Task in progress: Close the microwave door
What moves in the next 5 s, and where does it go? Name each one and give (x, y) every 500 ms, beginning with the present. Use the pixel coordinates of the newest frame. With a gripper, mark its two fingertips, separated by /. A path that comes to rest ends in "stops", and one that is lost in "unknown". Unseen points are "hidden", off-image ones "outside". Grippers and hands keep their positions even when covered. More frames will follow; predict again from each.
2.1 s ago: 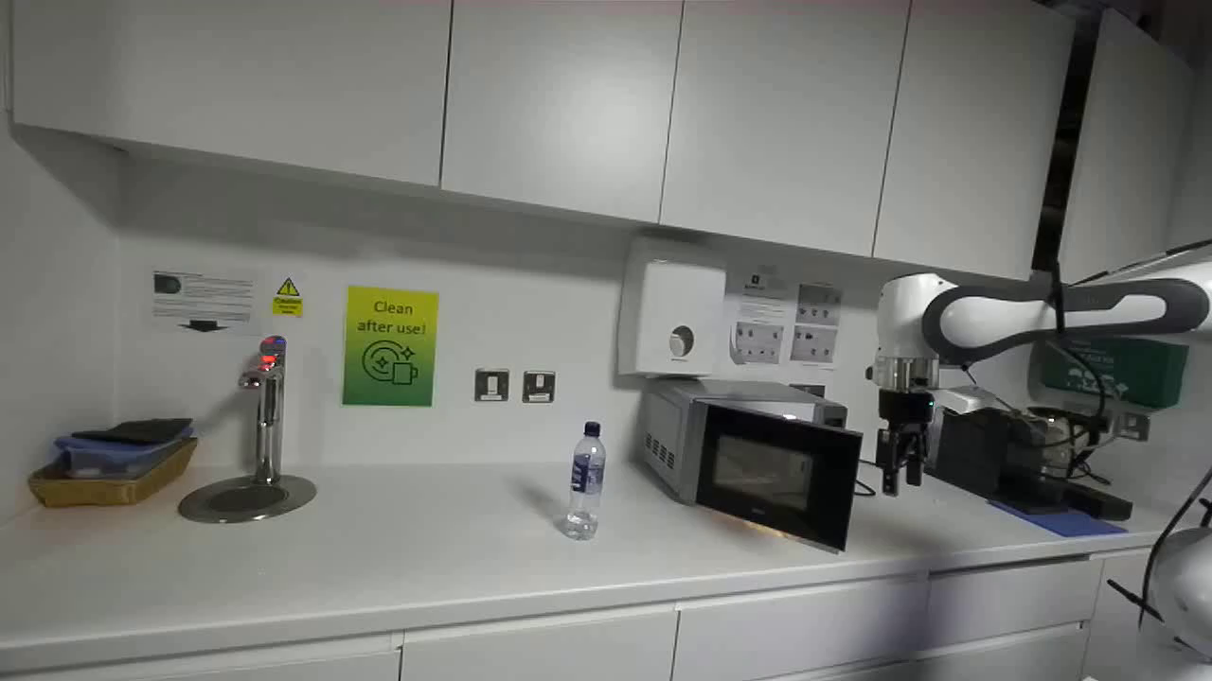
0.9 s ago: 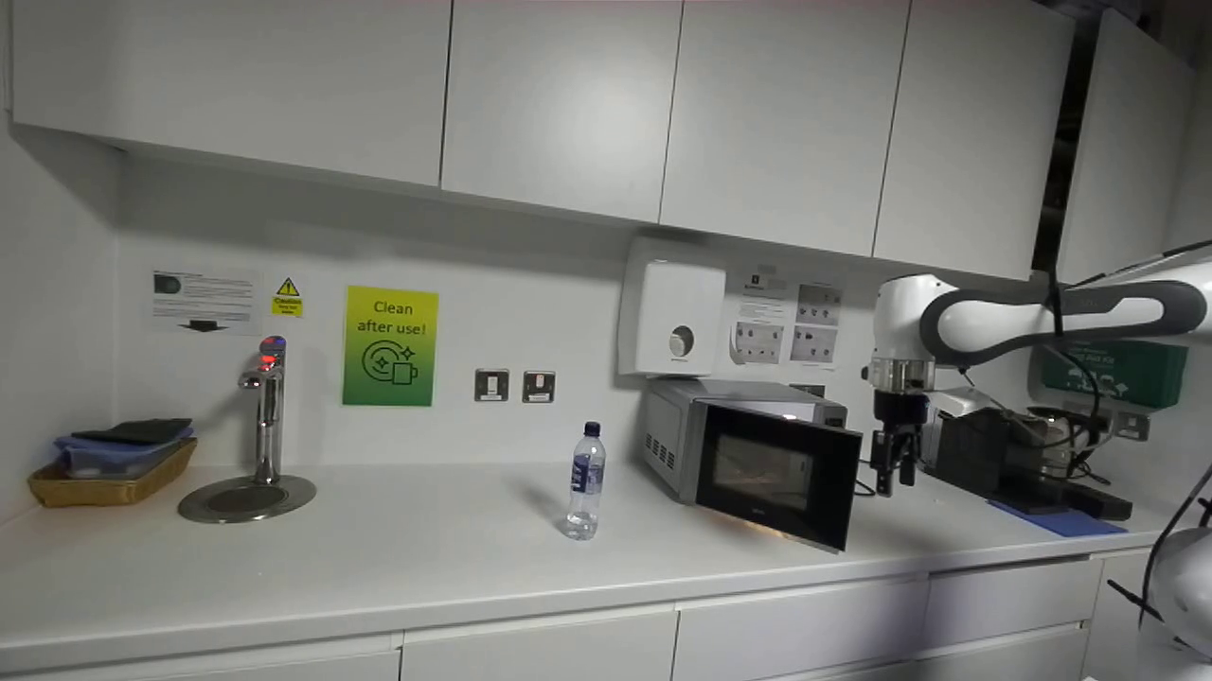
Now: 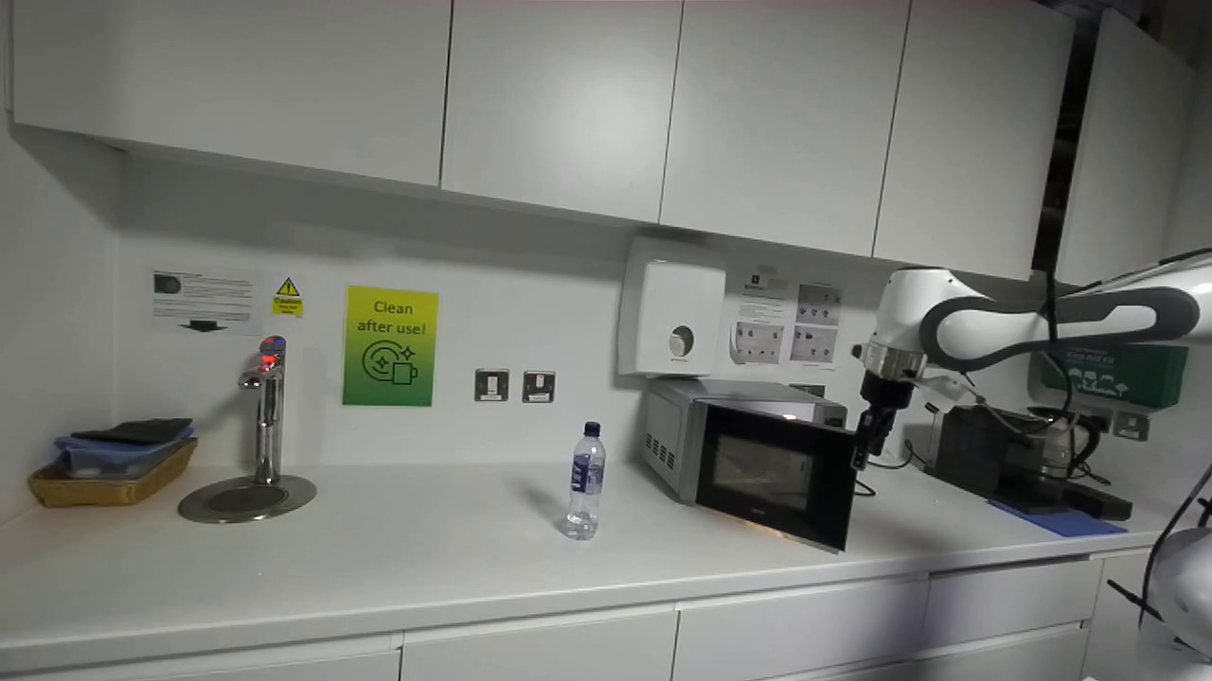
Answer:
gripper: (871, 453)/(857, 467) (856, 452)/(847, 462) (855, 464)/(851, 475) (852, 475)/(851, 487) (843, 479)/(841, 491) (836, 477)/(831, 490) (835, 474)/(824, 485) (838, 472)/(822, 481) stops

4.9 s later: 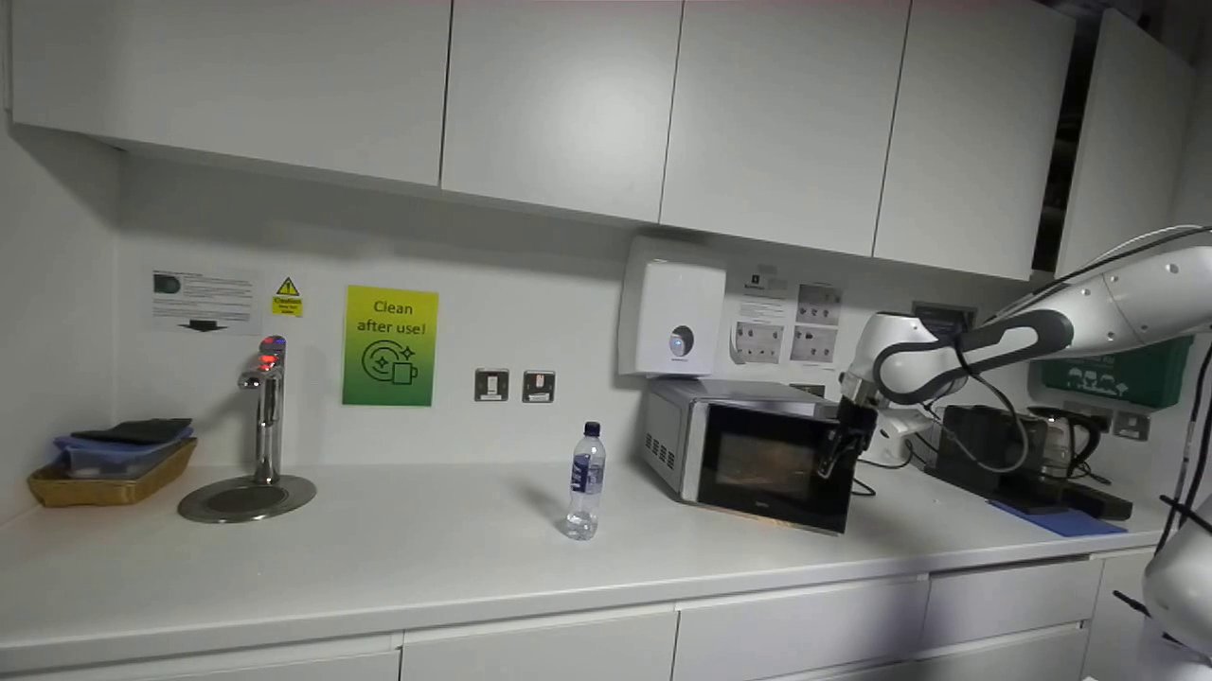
gripper: (846, 468)/(823, 475) (843, 464)/(818, 470) (842, 464)/(816, 469) (848, 461)/(820, 466) (851, 461)/(820, 463) (849, 460)/(815, 459) (847, 455)/(812, 452) (847, 452)/(812, 450) (843, 451)/(808, 449) stops

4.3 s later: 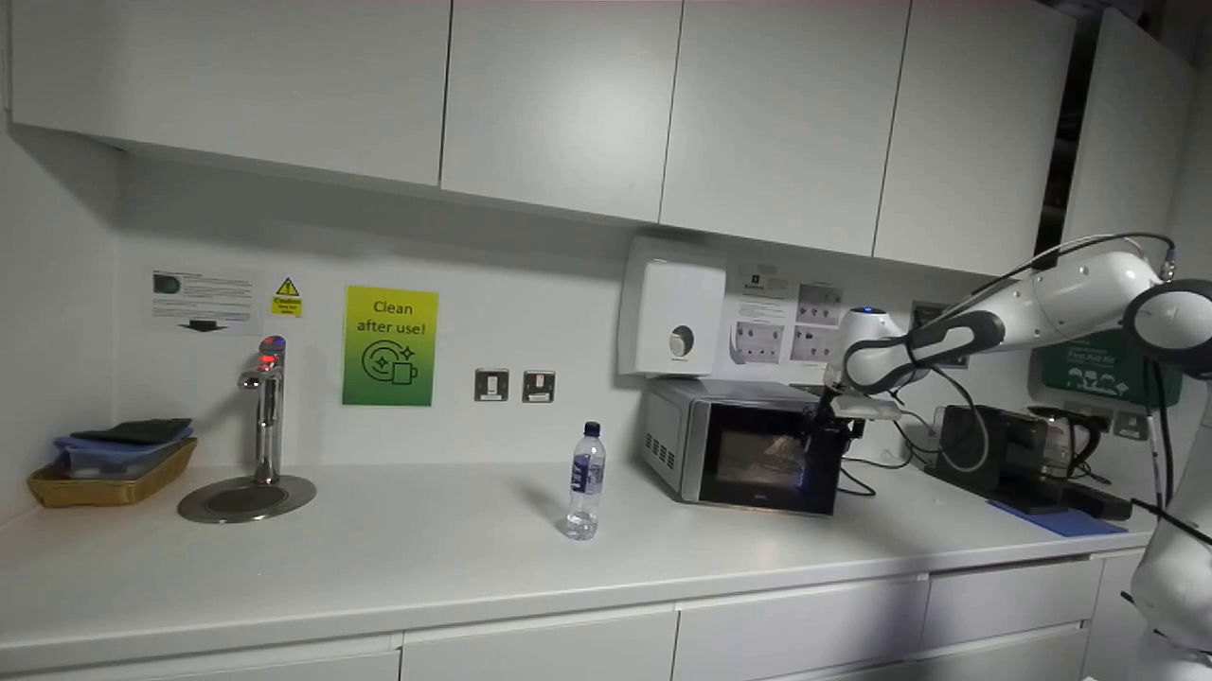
gripper: (840, 451)/(805, 449) (837, 450)/(802, 448) (834, 449)/(800, 447) (828, 448)/(794, 446) (822, 446)/(789, 444) (820, 444)/(787, 442) (818, 443)/(786, 442) (819, 441)/(787, 442) stops

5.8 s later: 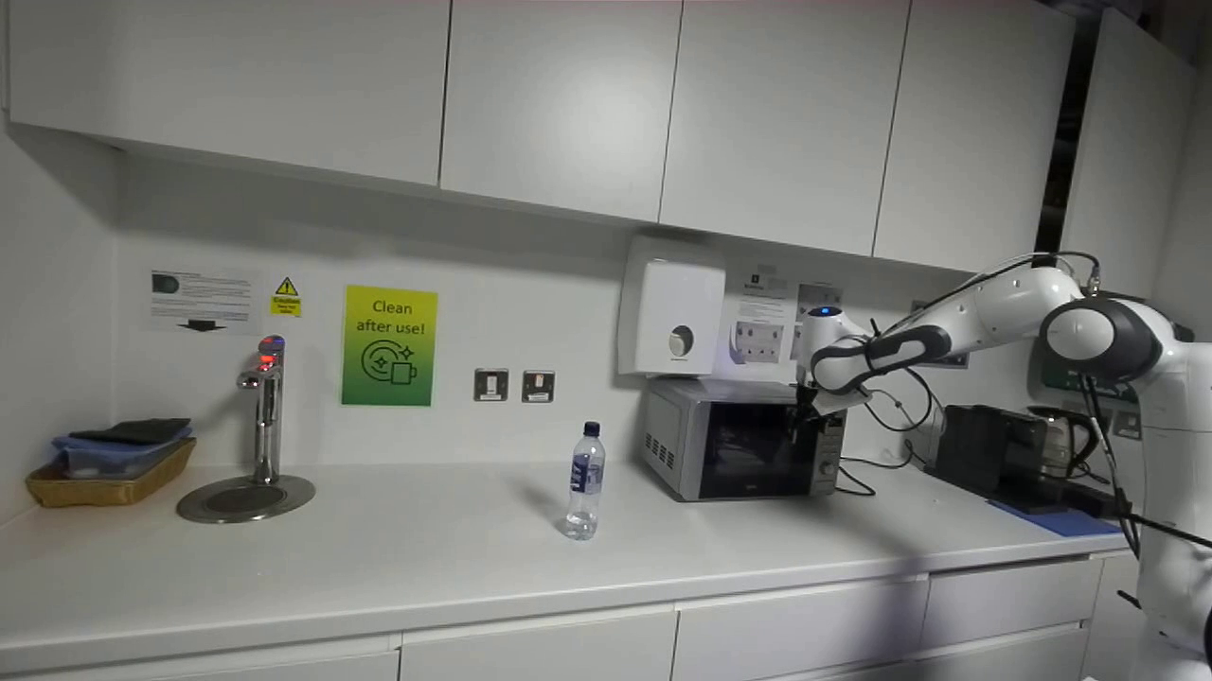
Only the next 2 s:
gripper: (820, 432)/(792, 441) (810, 444)/(781, 450) (829, 452)/(799, 458) (858, 463)/(829, 471) (898, 466)/(869, 476)

